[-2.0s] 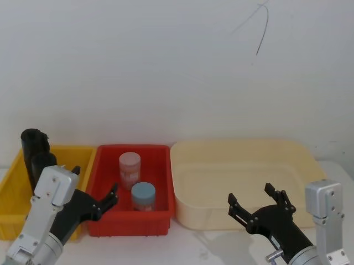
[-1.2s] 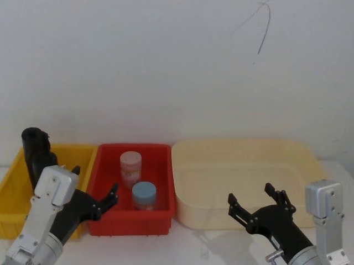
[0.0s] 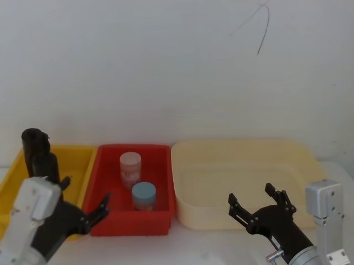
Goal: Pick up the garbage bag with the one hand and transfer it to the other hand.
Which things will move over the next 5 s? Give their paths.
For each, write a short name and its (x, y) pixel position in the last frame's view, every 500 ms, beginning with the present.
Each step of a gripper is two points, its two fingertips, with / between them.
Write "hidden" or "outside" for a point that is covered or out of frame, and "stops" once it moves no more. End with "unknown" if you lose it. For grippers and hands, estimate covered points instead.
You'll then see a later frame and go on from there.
black garbage bag roll: (49, 187) (49, 187) (49, 187) (50, 187) (50, 187) (50, 187) (49, 186) (49, 174) (64, 132) (96, 115) (127, 119)
left gripper: (68, 178)/(108, 195) (30, 196)/(72, 211) (3, 189)/(44, 200) (15, 178)/(54, 190) (27, 171)/(64, 181) (31, 166)/(65, 175) (34, 161)/(65, 169) (35, 148)/(65, 155) (49, 106)/(79, 112) (81, 89)/(111, 95) (113, 91)/(141, 98)

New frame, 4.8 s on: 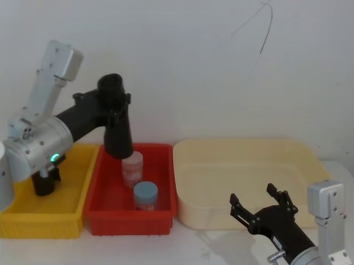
black garbage bag roll: (115, 116) (142, 121) (145, 122) (149, 123) (152, 124) stops
left gripper: (100, 89)/(129, 96) (127, 94)/(155, 100) (131, 95)/(159, 101) (135, 95)/(162, 102) (138, 96)/(165, 103) stops
right gripper: (233, 195)/(270, 185) (233, 195)/(270, 185) (214, 190)/(250, 178) (195, 185)/(230, 170) (177, 180)/(212, 162) (167, 175)/(202, 157) (156, 171)/(191, 153) (144, 164)/(181, 149) (134, 154)/(170, 142) (126, 145)/(163, 134) (126, 143)/(160, 134)

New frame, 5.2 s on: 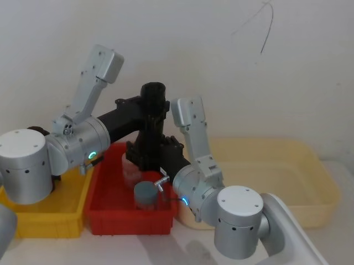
black garbage bag roll: (151, 125) (150, 125) (155, 124) (189, 119) (225, 128) (236, 156) (224, 187) (221, 187) stops
left gripper: (141, 96)/(168, 103) (141, 96)/(168, 103) (144, 94)/(173, 104) (146, 94)/(177, 109) (137, 93)/(169, 106) (112, 92)/(146, 102) (81, 96)/(116, 103) (61, 100)/(97, 106) (54, 102)/(92, 107) stops
right gripper: (128, 143)/(160, 135) (133, 143)/(158, 137) (137, 142)/(162, 136) (175, 135)/(199, 132) (211, 143)/(236, 142) (230, 154)/(257, 151) (226, 158)/(260, 151) (203, 160)/(240, 152) (170, 167)/(207, 156) (136, 169)/(174, 157) (102, 171)/(142, 158)

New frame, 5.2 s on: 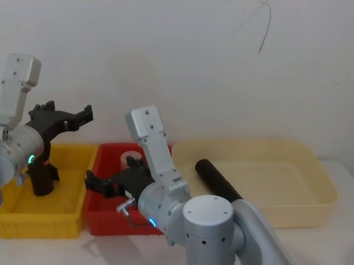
jar with blue lid: hidden hidden (145, 198) (145, 198) (145, 198) (148, 198) (152, 196) (155, 175) (182, 144) (200, 166) (199, 189)
right gripper: (88, 172)/(129, 158) (96, 179)/(135, 165) (108, 186)/(145, 172) (115, 186)/(152, 173) (122, 190)/(157, 178) (131, 196)/(160, 185) (137, 194)/(163, 184) (140, 170)/(167, 161) (167, 134)/(196, 129) (203, 127)/(238, 123) (207, 144)/(246, 138)

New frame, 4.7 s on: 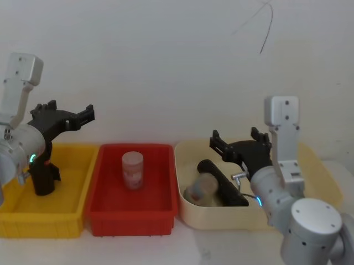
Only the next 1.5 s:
jar with blue lid: (201, 190) (197, 188) (194, 186) (192, 184)
left gripper: (53, 102)/(91, 107) (61, 107)/(97, 114) (69, 112)/(103, 122) (74, 115)/(106, 127)
right gripper: (215, 132)/(254, 129) (202, 152)/(242, 144) (188, 172)/(229, 160) (180, 184)/(222, 169)

